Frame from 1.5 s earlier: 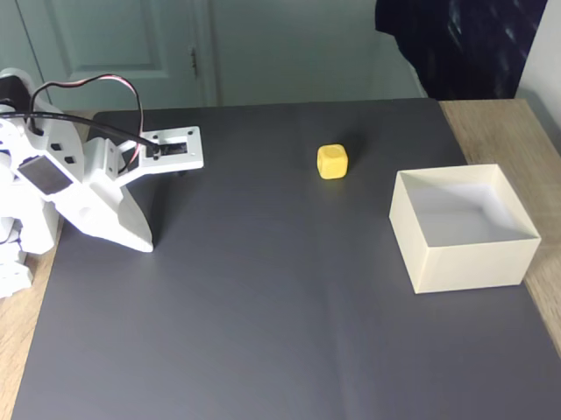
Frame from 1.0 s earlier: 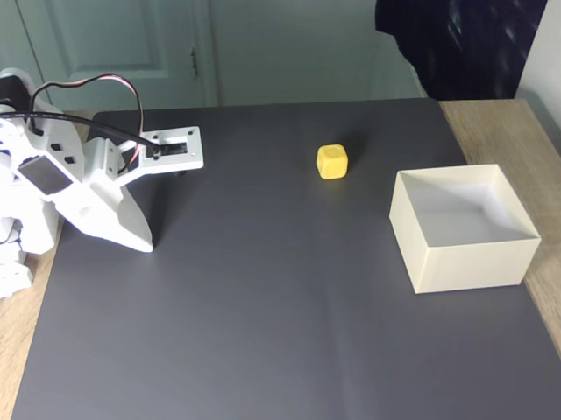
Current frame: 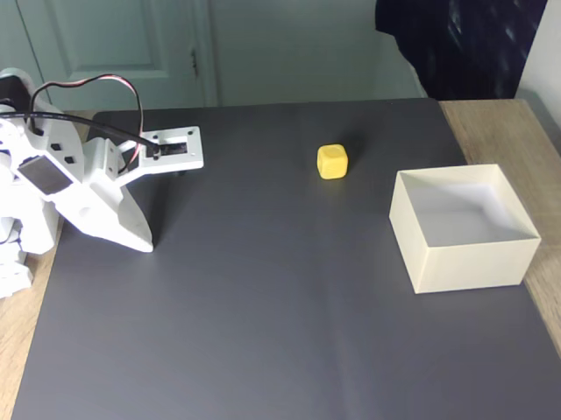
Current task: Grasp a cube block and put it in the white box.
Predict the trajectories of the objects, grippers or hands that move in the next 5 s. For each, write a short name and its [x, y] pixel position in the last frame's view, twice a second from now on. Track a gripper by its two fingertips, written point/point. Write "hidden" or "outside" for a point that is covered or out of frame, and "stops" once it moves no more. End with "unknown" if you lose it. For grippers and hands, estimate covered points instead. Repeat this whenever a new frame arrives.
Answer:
gripper: [155, 252]/[158, 249] [155, 252]/[158, 249] [155, 252]/[158, 249] [155, 252]/[158, 249] [156, 255]/[156, 255] [173, 239]/[174, 238] [235, 167]/[235, 167] [315, 116]/[315, 116] [352, 123]/[352, 122] [351, 147]/[358, 131] [358, 157]/[375, 123]

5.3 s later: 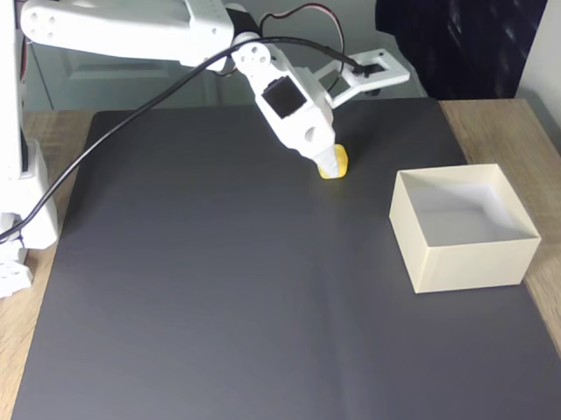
yellow cube: [332, 162] [332, 162] [332, 162] [332, 162] [331, 162] [340, 135] [373, 97] [422, 101] [453, 135] [466, 160] [458, 211]
gripper: [356, 174]/[377, 136] [369, 180]/[391, 140] [367, 179]/[386, 141] [362, 182]/[378, 152] [359, 178]/[366, 165] [361, 166]/[368, 153] [401, 73]/[407, 55] [467, 112]/[475, 90] [492, 155]/[502, 134] [507, 185]/[517, 165] [512, 186]/[541, 128]

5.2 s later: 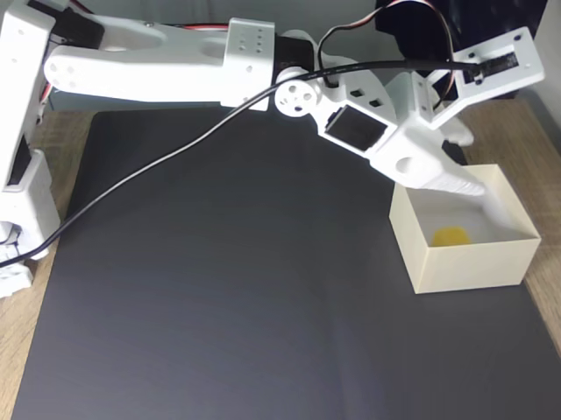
gripper: [509, 189]/[536, 137] [447, 131]/[447, 130] [341, 119]/[341, 119] [279, 142]/[279, 142] [235, 163]/[235, 162] [217, 190]/[217, 190] [187, 228]/[187, 228] [159, 242]/[160, 241] stops

